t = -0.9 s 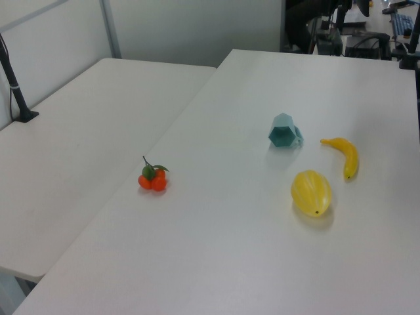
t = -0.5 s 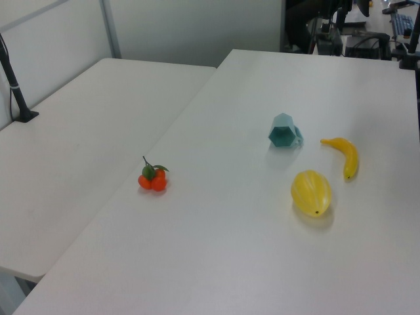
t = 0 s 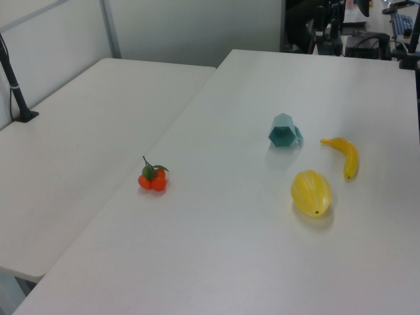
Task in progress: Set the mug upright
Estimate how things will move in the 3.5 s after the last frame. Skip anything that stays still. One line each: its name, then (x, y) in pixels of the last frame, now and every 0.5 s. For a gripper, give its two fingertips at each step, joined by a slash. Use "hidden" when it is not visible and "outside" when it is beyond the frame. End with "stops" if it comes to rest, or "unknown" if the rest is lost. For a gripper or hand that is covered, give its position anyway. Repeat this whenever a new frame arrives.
teal hexagonal mug: (285, 131) (285, 131) (285, 131) (285, 131) (285, 131) (280, 126) (276, 123) (279, 121)
robot gripper: (319, 43)/(333, 41) (306, 57)/(315, 51) (292, 96)/(292, 89) (281, 130)/(282, 122) (279, 138)/(280, 132) (277, 133)/(278, 129) (275, 120)/(277, 118) (275, 108)/(278, 107)

